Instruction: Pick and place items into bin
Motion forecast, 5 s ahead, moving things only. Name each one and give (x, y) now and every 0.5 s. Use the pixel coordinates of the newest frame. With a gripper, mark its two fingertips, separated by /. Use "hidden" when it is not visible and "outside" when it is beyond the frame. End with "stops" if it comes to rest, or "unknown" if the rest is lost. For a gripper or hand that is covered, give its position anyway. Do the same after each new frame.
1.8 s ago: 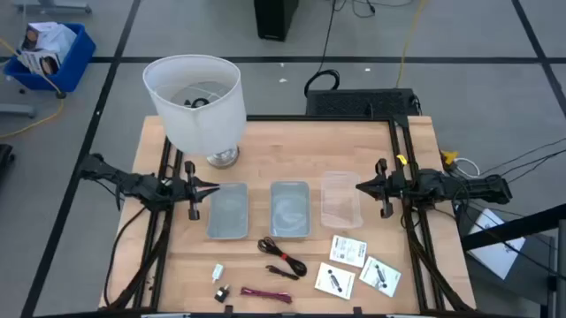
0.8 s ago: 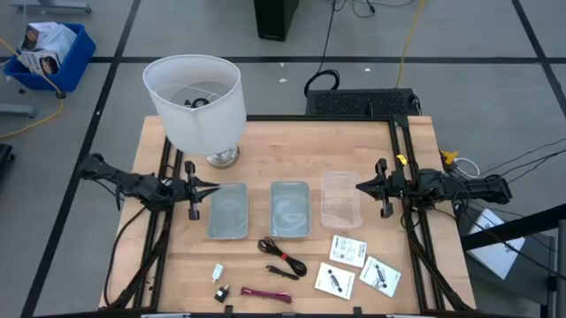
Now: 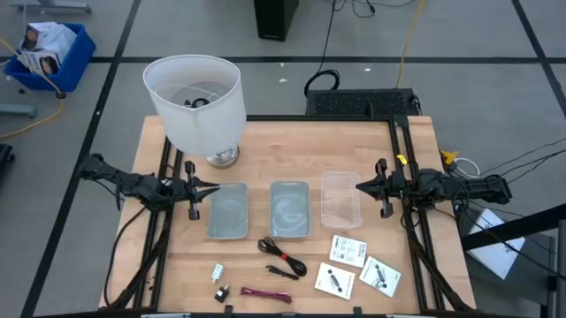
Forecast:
robot's right gripper: (354, 188)/(354, 188) (354, 188)/(354, 188) (354, 188)/(354, 188) (354, 188)/(354, 188) (354, 188)/(354, 188) (354, 188)/(354, 188) (358, 186)/(358, 181) (344, 210)/(343, 196) (348, 266)/(345, 251) (367, 285)/(370, 273) (373, 294)/(377, 284)

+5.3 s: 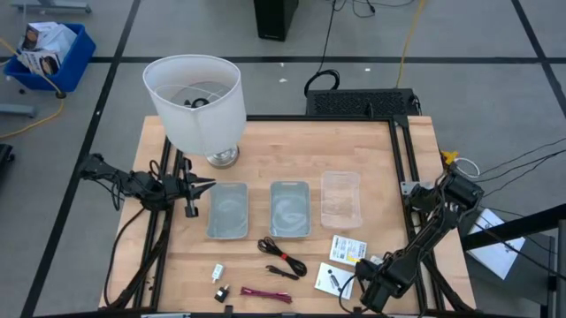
white box with adapter picture and teal marking: (380, 272) (380, 272) (381, 258) (370, 232) (346, 194) (344, 191) (342, 188) (337, 190) (332, 196) stops
robot's right gripper: (377, 290)/(381, 282) (377, 285)/(377, 284) (379, 272)/(379, 272) (368, 242)/(368, 242) (350, 201)/(350, 201) (355, 192)/(355, 192) (349, 195)/(349, 195) (345, 192)/(345, 192) (342, 198)/(342, 198) (346, 197)/(340, 194) (339, 202)/(338, 198)

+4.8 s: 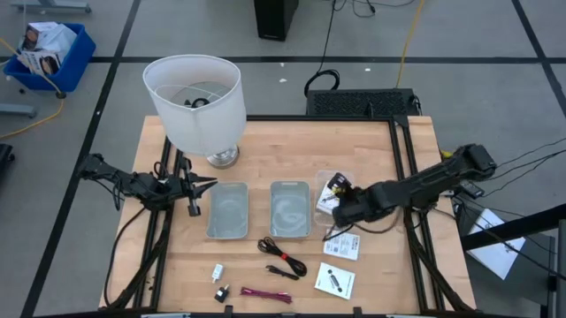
robot's right gripper: (343, 193)/(337, 188) (341, 228)/(341, 227) (336, 269)/(336, 269) (337, 271)/(338, 265) (348, 263)/(350, 255) (351, 259)/(352, 252) (352, 260)/(352, 259) (348, 256)/(348, 256) (345, 256)/(345, 256) (345, 263)/(345, 256) (349, 260)/(350, 247)

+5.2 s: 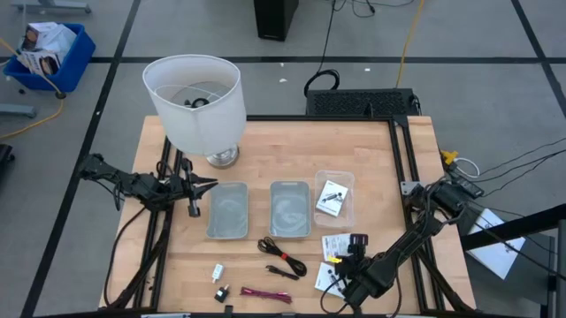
robot's right gripper: (350, 259)/(350, 248) (349, 255)/(350, 255) (339, 260)/(339, 260) (325, 260)/(325, 260) (322, 275)/(322, 267) (331, 302)/(331, 290) (335, 301)/(337, 291) (336, 301)/(338, 291) (338, 293)/(340, 286) (346, 289)/(348, 281) (348, 281)/(349, 276)

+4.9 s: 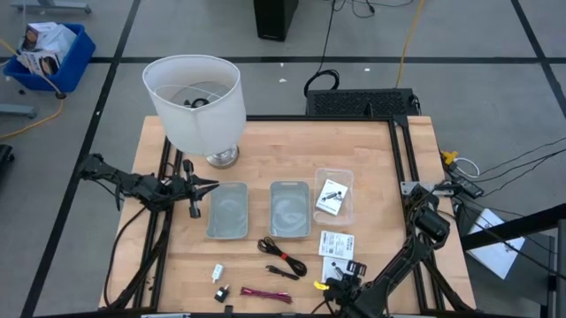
white box with adapter picture: (337, 272) (337, 269) (343, 260) (343, 260) (343, 261) (343, 261) (343, 262) (342, 265) (341, 268) (336, 259) (333, 226)
white box with printed label: (336, 245) (337, 243) (341, 225) stops
clear plastic bin: (334, 197) (334, 197) (333, 183) stops
robot's right gripper: (349, 283)/(350, 277) (347, 275)/(347, 275) (342, 273)/(342, 273) (349, 265)/(349, 264) (350, 262)/(356, 251) (353, 258)/(364, 248) (348, 257)/(360, 247) (348, 261)/(359, 252) (352, 258)/(352, 258) (343, 250)/(343, 250) (347, 214)/(347, 214)

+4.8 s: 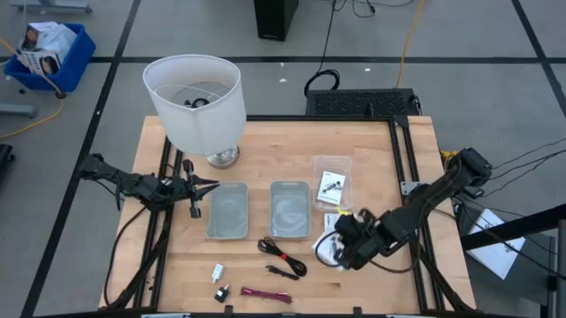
white box with adapter picture: (332, 249) (336, 191) (335, 180) (333, 180) (336, 183) (336, 186) stops
robot's right gripper: (339, 238)/(339, 238) (350, 178)/(350, 178) (342, 165)/(342, 165) (341, 177)/(341, 177) (345, 180)/(345, 180) (345, 181)/(345, 181) (339, 180)/(346, 179) (331, 179)/(340, 174) (328, 231)/(329, 220) (336, 239)/(336, 230) (342, 247)/(342, 238)

